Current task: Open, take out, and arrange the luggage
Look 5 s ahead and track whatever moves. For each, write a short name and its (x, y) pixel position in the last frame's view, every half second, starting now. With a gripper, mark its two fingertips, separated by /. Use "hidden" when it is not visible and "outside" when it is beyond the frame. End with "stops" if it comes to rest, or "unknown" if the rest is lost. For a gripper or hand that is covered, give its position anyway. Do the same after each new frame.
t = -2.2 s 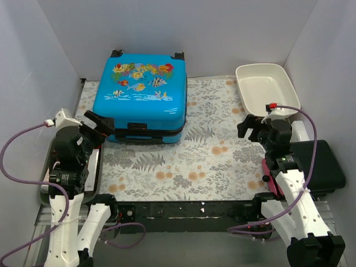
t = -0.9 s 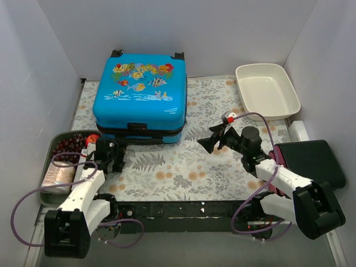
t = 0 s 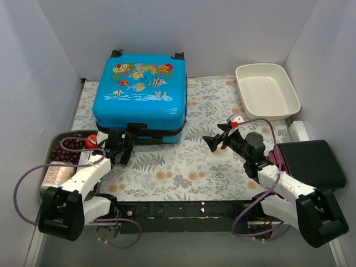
blue fish-print suitcase: (141, 98) (141, 98) (156, 100) (170, 107) (174, 117) stops
robot's left gripper: (129, 155)/(135, 138) (134, 146)/(137, 140) (149, 144)/(150, 141) (165, 158)/(167, 156) (145, 163)/(148, 161) stops
robot's right gripper: (203, 136)/(217, 125) (203, 138)/(216, 127) (207, 136)/(221, 124) (214, 139)/(231, 131) (211, 157)/(224, 150) (205, 170)/(212, 159) (203, 167)/(208, 157) (202, 166)/(207, 155) (201, 164)/(205, 156) (201, 159)/(201, 159) (199, 161)/(199, 161)

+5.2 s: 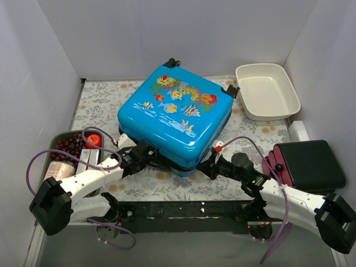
blue fish-print suitcase: (176, 118) (180, 121) (181, 121) (180, 121) (170, 118) (169, 114) (174, 115) (177, 112) (180, 110) stops
robot's left gripper: (145, 161)/(147, 159) (144, 160)/(146, 158) (147, 162)/(149, 160) (148, 165)/(150, 163) (156, 168)/(158, 166) (174, 166)/(178, 164) (173, 180)/(193, 177) (184, 175)/(206, 179) (122, 94)/(136, 78) (112, 89)/(121, 73) (119, 87)/(128, 73)
robot's right gripper: (195, 167)/(195, 167) (192, 177)/(192, 177) (190, 180)/(190, 180) (178, 178)/(178, 178) (182, 162)/(182, 162) (194, 156)/(194, 156) (203, 152)/(203, 152) (219, 138)/(219, 138) (223, 134)/(223, 134) stops

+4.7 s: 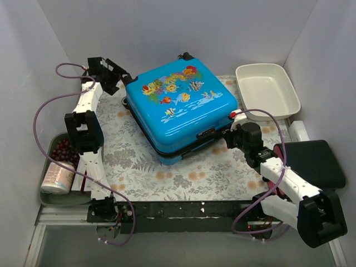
blue fish-print suitcase: (181, 109) (182, 108) (182, 108) (183, 109) (183, 113) (180, 113) (172, 113) (172, 111) (172, 112) (174, 114) (175, 114)
robot's left gripper: (119, 88)/(127, 73) (120, 87)/(130, 73) (128, 85)/(138, 71) (129, 85)/(135, 75) (126, 92)/(132, 82) (121, 97)/(127, 86) (111, 113)/(116, 101) (121, 132)/(124, 121) (120, 130)/(122, 119) (120, 130)/(123, 119) (121, 133)/(124, 122)
robot's right gripper: (224, 135)/(224, 135) (224, 135)/(224, 135) (225, 136)/(225, 136) (223, 137)/(223, 137) (198, 156)/(198, 156) (179, 167)/(179, 167) (194, 162)/(194, 162) (219, 141)/(219, 141) (215, 149)/(215, 149) (205, 157)/(205, 157) (172, 157)/(172, 157)

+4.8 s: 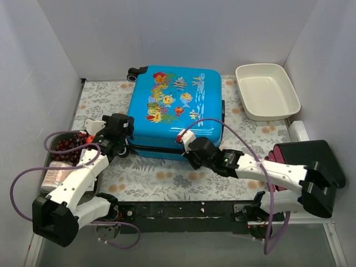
blue fish-print suitcase: (175, 114) (175, 115) (180, 112) (182, 108) (182, 108) (182, 108) (181, 107) (180, 107) (184, 111) (187, 108) (187, 104)
robot's left gripper: (121, 131)/(124, 121) (121, 135)/(124, 124) (136, 142)/(141, 130) (126, 128)/(141, 116) (114, 77)/(135, 81) (120, 82)/(134, 94) (122, 83)/(135, 93) (126, 88)/(129, 90) (123, 96)/(126, 98) (129, 115)/(131, 117) (133, 118)/(143, 134)
robot's right gripper: (187, 158)/(187, 158) (159, 156)/(159, 156) (181, 148)/(181, 148) (201, 142)/(201, 142) (208, 141)/(208, 141) (207, 142)/(207, 142) (205, 142)/(205, 142) (204, 142)/(204, 142) (211, 142)/(211, 142) (229, 129)/(229, 129) (231, 114)/(231, 114)

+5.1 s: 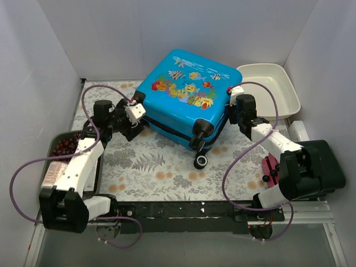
blue fish-print suitcase: (187, 103) (187, 103) (186, 103) (185, 102) (183, 102) (181, 103) (182, 104) (183, 105) (181, 107) stops
robot's left gripper: (130, 112)/(141, 130) (126, 83)/(141, 98) (129, 94)/(142, 106) (134, 101)/(139, 104) (128, 108)/(137, 107) (126, 116)/(136, 110) (128, 117)/(138, 110) (133, 127)/(142, 119) (154, 140)/(163, 136) (159, 143)/(169, 139) (167, 143)/(176, 139)
robot's right gripper: (231, 114)/(231, 114) (231, 114)/(231, 114) (231, 114)/(231, 114) (228, 115)/(228, 115) (224, 115)/(224, 115) (218, 132)/(218, 132) (208, 146)/(208, 146) (212, 142)/(212, 142) (225, 131)/(225, 131) (224, 130)/(224, 130) (203, 141)/(203, 141)

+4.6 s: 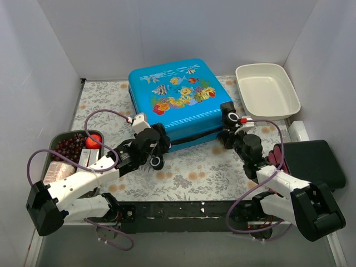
blue fish-print suitcase: (181, 108) (184, 109) (185, 109) (186, 111) (186, 113) (186, 114) (185, 114) (183, 113) (183, 112) (184, 109) (185, 109)
robot's left gripper: (160, 143)/(169, 139) (168, 144)/(177, 140) (169, 144)/(178, 140) (166, 146)/(175, 142) (170, 147)/(179, 141) (169, 150)/(177, 144) (166, 152)/(175, 147) (160, 151)/(169, 146) (160, 150)/(169, 146) (156, 146)/(166, 141) (157, 144)/(167, 140)
robot's right gripper: (221, 132)/(221, 132) (197, 144)/(197, 144) (174, 152)/(174, 152) (168, 154)/(168, 154) (168, 156)/(168, 156) (166, 158)/(166, 158) (156, 156)/(156, 156) (151, 152)/(151, 152) (149, 148)/(149, 148) (146, 140)/(146, 140) (145, 138)/(145, 138)

